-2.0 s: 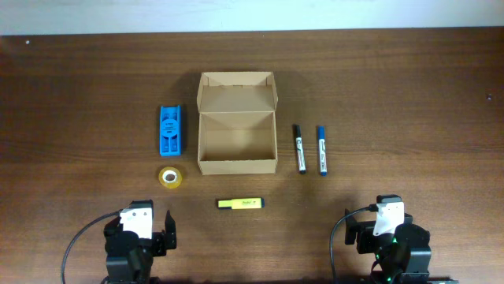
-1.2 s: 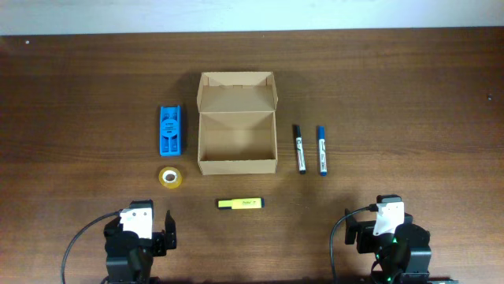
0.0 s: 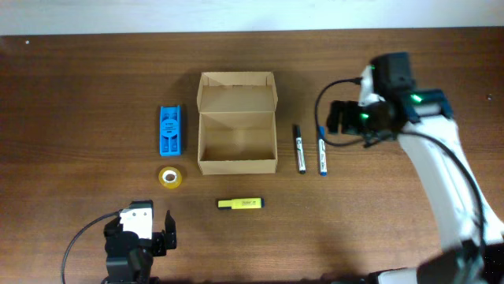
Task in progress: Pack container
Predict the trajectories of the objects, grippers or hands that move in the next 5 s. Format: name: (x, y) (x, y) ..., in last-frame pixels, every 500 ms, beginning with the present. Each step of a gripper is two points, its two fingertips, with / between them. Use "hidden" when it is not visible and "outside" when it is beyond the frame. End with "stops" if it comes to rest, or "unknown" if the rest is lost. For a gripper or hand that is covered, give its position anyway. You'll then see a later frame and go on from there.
blue-capped marker: (322, 151) (322, 151) (322, 151) (322, 151) (321, 151) (315, 146) (286, 124) (255, 130) hidden hidden hidden
robot's right gripper: (327, 123)/(366, 128) (318, 132)/(354, 136) (315, 144)/(345, 143) (316, 149)/(340, 148) (319, 149)/(324, 149) (319, 146)/(321, 146) (297, 109)/(300, 108) (233, 121)/(238, 115) (246, 125)/(272, 106) (297, 122)/(330, 114) (296, 144)/(328, 141)

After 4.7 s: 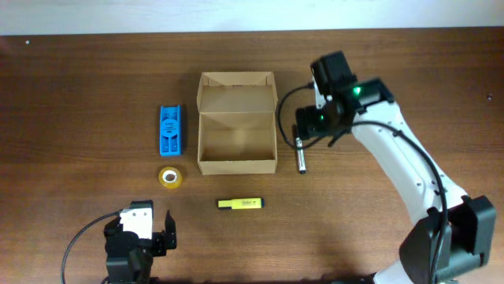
black-capped marker: (300, 149) (300, 149) (300, 149) (301, 148) (302, 144) (304, 140) hidden hidden hidden hidden (238, 148)
robot's right gripper: (302, 130)/(336, 126) (294, 143)/(325, 141) (295, 151)/(317, 150) (300, 155)/(312, 154) (304, 155)/(307, 155) (304, 146)/(305, 146) (289, 117)/(290, 117) (239, 129)/(241, 126) (242, 141)/(244, 138) (240, 148)/(247, 137) (239, 151)/(259, 117)

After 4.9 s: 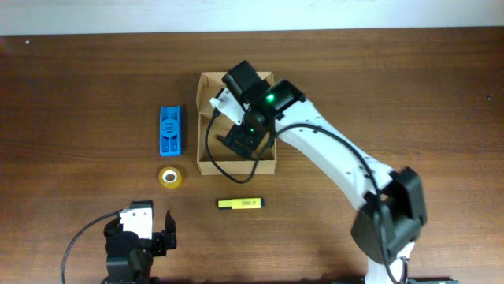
yellow highlighter: (240, 204) (240, 204) (240, 204) (240, 204) (240, 204) (240, 204) (238, 204) (230, 200) (223, 182) (225, 144) (249, 124)
robot's right gripper: (235, 147)/(256, 115) (255, 172)/(272, 133) (254, 224)/(260, 181) (247, 228)/(251, 189) (238, 226)/(242, 192) (238, 224)/(241, 193) (240, 212)/(241, 202) (242, 213)/(243, 207) (207, 187)/(209, 181) (225, 137)/(228, 132) (242, 121)/(246, 116)

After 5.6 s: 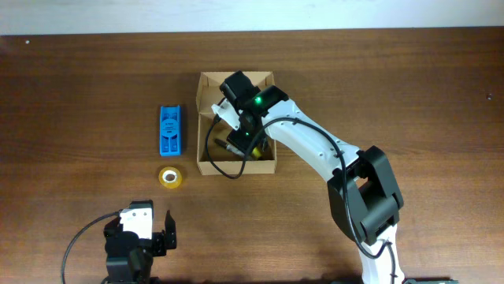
robot's left gripper: (126, 215)/(168, 213) (126, 215)/(168, 213) (126, 215)/(168, 213) (126, 215)/(168, 213) (126, 215)/(168, 213) (126, 215)/(168, 213) (102, 173)/(153, 174) (117, 123)/(163, 124) (138, 120)/(176, 114) (148, 135)/(183, 129) (154, 136)/(189, 132)
robot's right gripper: (238, 147)/(249, 132) (225, 143)/(246, 116) (299, 112)/(338, 81) (337, 185)/(380, 165) (338, 193)/(381, 174) stops

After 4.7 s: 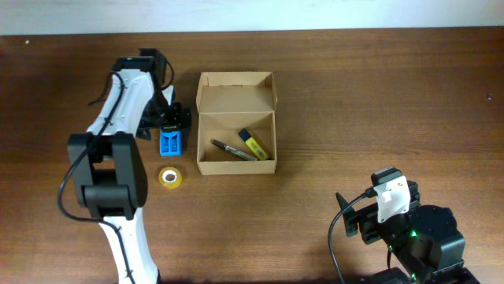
blue whiteboard eraser: (170, 131) (170, 131) (171, 130) (171, 129) (177, 107) (199, 97) (234, 124) (241, 139) stops
robot's left gripper: (153, 138)/(189, 134) (155, 140)/(189, 135) (166, 141)/(183, 138) (167, 140)/(183, 137) (160, 114)/(177, 111) (193, 102)/(210, 103) (217, 124)/(236, 138) (214, 127)/(235, 145) (160, 141)/(195, 137) (168, 178)/(195, 162) (168, 171)/(188, 149)

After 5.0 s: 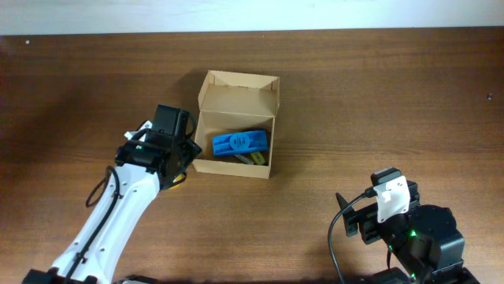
yellow tape roll: (170, 177) (170, 177) (170, 178) (172, 179) (173, 183) (173, 184) (175, 190) hidden hidden hidden (241, 156)
robot's left gripper: (168, 171)/(188, 149) (166, 173)/(182, 150) (172, 177)/(186, 154) (176, 180)/(185, 164) (178, 183)/(183, 175) (178, 184)/(182, 179) (180, 185)/(180, 185) (173, 170)/(173, 170) (190, 112)/(191, 111) (241, 137)/(243, 136) (236, 141)/(249, 137)

